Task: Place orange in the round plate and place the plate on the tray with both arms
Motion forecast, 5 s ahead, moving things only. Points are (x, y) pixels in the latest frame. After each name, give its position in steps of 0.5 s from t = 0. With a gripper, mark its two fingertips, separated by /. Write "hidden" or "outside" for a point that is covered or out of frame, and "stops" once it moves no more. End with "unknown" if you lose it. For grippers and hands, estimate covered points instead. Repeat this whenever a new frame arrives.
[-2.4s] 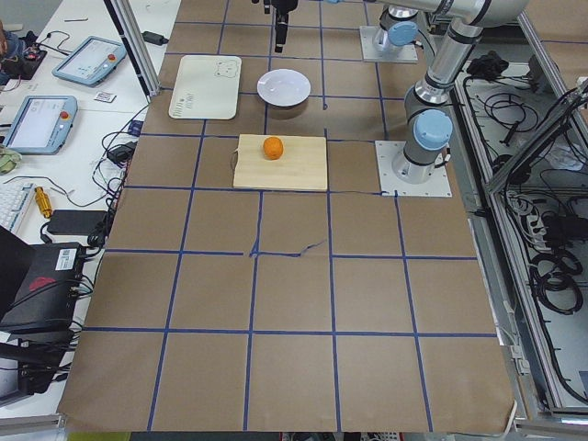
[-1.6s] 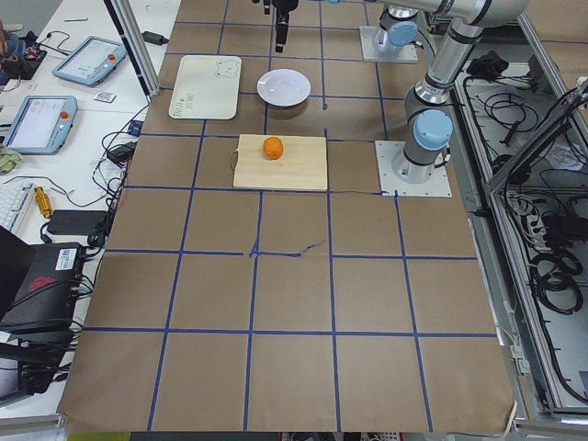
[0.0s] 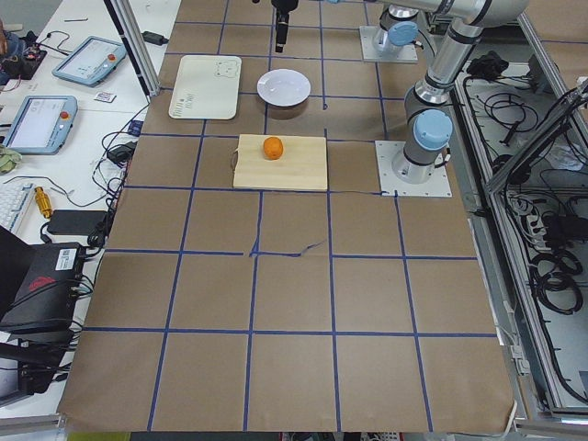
orange: (273, 148) (273, 148) (273, 148) (273, 148) (273, 148) (271, 148) (270, 128) (277, 111) (283, 95) (286, 87) (284, 87)
right gripper: (278, 52)/(281, 44) (278, 84)/(279, 74) (278, 109)/(276, 98) (277, 129)/(274, 119) (276, 150)/(272, 139) (272, 154)/(270, 144) (271, 135)/(269, 125) (279, 118)/(276, 108) (287, 101)/(282, 91) (285, 92)/(282, 82) (274, 90)/(274, 81)

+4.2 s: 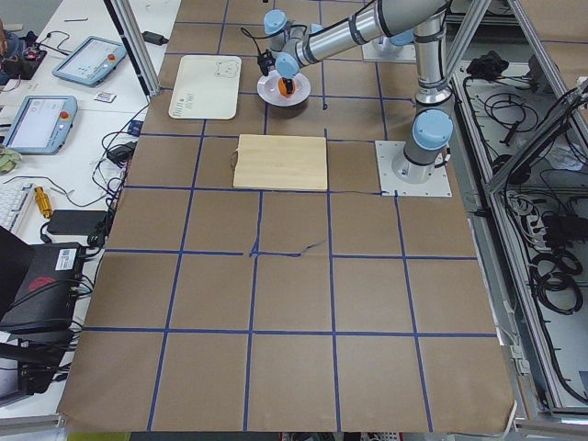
orange: (287, 86) (285, 87) (283, 87) (283, 87) (283, 87) (283, 87) (282, 88) (275, 86) (260, 79) (236, 71) (215, 71)
white round plate: (283, 87) (283, 87) (283, 87) (283, 87) (283, 87) (283, 87) (283, 89) (277, 84) (264, 73) (233, 67) (211, 68)
left gripper: outside outside outside outside (287, 73)/(287, 65) (285, 75)/(285, 69) (284, 77)/(284, 73) (279, 74)/(279, 70) (267, 64)/(268, 61) (240, 59)/(241, 55) (219, 60)/(220, 56)
right gripper: (290, 93)/(286, 83) (280, 91)/(278, 81) (269, 90)/(270, 80) (272, 78)/(274, 69) (279, 64)/(282, 55) (283, 56)/(285, 47) (284, 52)/(287, 44) (283, 53)/(286, 45) stops

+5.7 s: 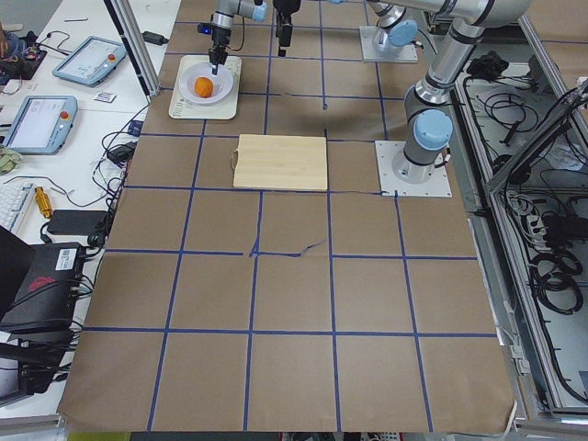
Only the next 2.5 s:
left gripper: (214, 74)/(216, 68) (217, 57)/(218, 51) (219, 40)/(220, 33) (220, 30)/(221, 24) outside outside

